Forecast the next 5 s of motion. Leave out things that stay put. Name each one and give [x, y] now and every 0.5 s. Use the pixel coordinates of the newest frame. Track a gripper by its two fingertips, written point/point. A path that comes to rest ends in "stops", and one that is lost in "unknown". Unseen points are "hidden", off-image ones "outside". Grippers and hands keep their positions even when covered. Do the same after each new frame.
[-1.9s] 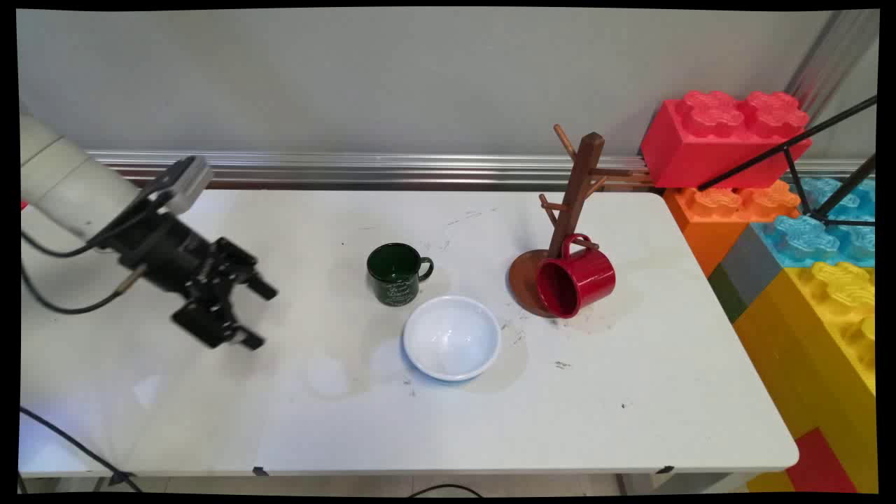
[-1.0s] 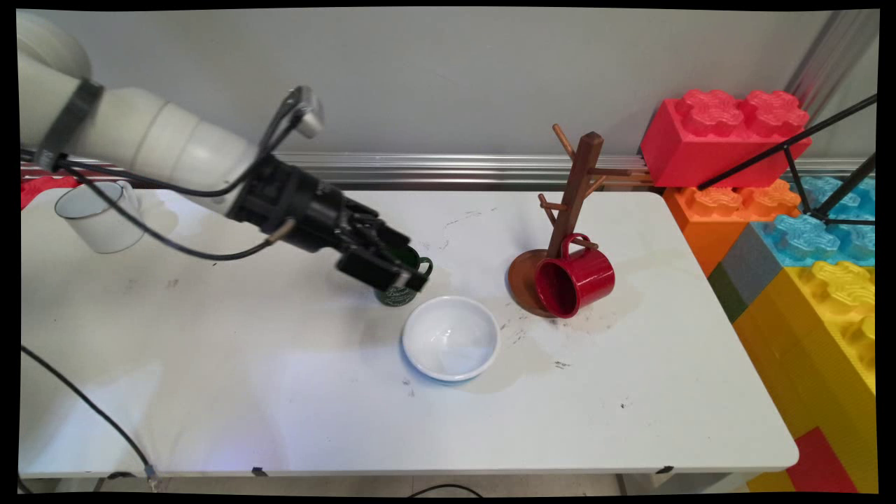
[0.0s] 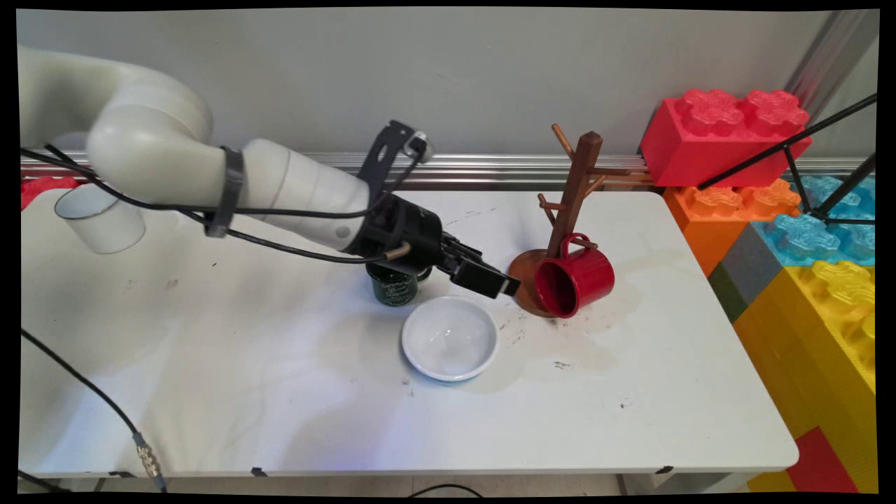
black robot gripper: [517, 287]/[480, 258] [538, 295]/[499, 267] [557, 301]/[515, 274] [575, 306]/[530, 280] [594, 310]/[545, 285] [610, 309]/[560, 284] [622, 305]/[570, 282] [617, 299]/[577, 281] [606, 292]/[583, 281] stops

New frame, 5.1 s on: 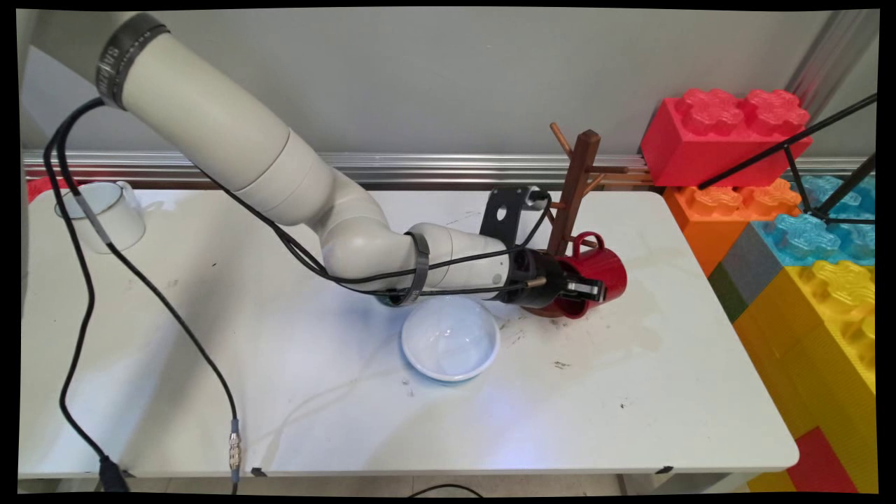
red mug: [588, 279] [610, 286] [614, 286] [617, 284] [614, 280] [581, 260] [548, 239] [503, 234] [452, 240] [416, 247] [382, 250]
black robot gripper: [603, 293]/[591, 284] [627, 299]/[613, 289] [630, 299]/[616, 289] [632, 298]/[618, 288] [630, 294]/[616, 284] [597, 272]/[586, 265] [564, 251]/[556, 246] [518, 247]/[513, 243] [462, 259]/[460, 253] [425, 266]/[426, 259] [390, 271]/[394, 264]

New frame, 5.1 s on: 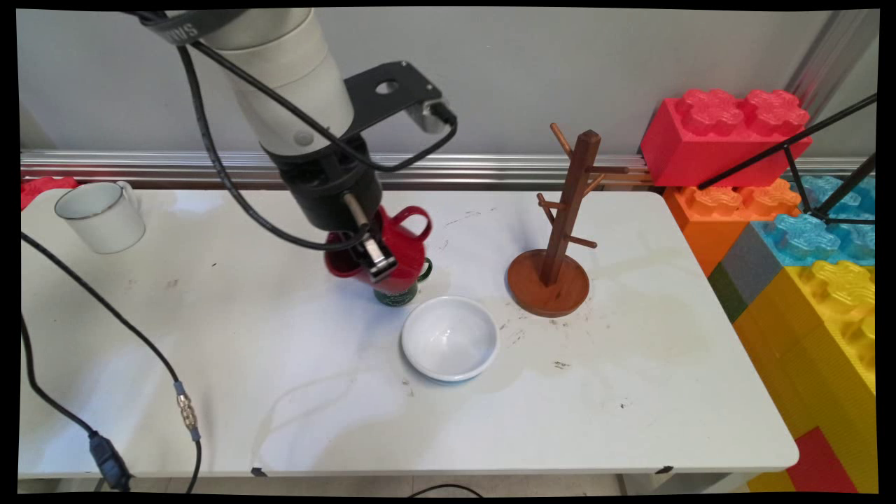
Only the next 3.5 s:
red mug: [378, 251] [334, 264] [311, 284] [295, 308] [302, 322] [308, 336] [313, 342] [315, 346]
black robot gripper: [385, 272]/[389, 265] [337, 285]/[345, 275] [308, 308]/[318, 295] [293, 334]/[304, 319] [305, 349]/[314, 333] [316, 365]/[324, 347] [323, 373]/[331, 355] [328, 380]/[335, 359]

